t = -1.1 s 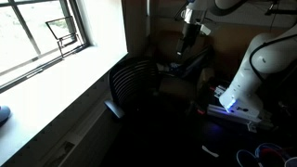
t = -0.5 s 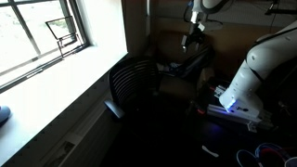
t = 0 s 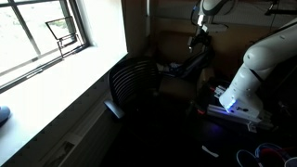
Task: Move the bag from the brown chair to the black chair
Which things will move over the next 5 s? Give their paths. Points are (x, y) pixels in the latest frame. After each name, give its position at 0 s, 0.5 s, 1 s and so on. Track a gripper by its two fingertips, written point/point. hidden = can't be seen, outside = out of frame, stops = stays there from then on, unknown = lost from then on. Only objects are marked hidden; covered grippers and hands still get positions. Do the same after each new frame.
black backpack: (195, 63) (195, 63) (195, 63) (195, 63) (195, 63) (195, 63) (195, 63) (195, 63) (195, 63) (194, 62) (189, 54)
robot gripper: (190, 52)/(204, 51) (188, 45)/(201, 46) (202, 45)/(213, 46) (208, 41)/(218, 42) (205, 43)/(215, 44) (203, 45)/(213, 47) (201, 47)/(211, 49) (207, 48)/(215, 49) (209, 48)/(211, 48) (204, 44)/(206, 44) (195, 26)/(197, 26)

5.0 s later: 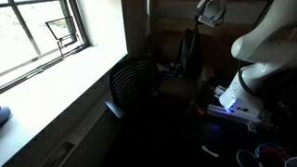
black backpack: (189, 54) (180, 31) (171, 18) (170, 16) (168, 20) (164, 27) (161, 38) (157, 61) (151, 76) (141, 78) (141, 81)
robot gripper: (195, 26)/(197, 26) outside outside outside outside outside outside (156, 37)/(158, 38) (145, 49)/(147, 50) (127, 48)/(128, 50) (116, 37)/(116, 41)

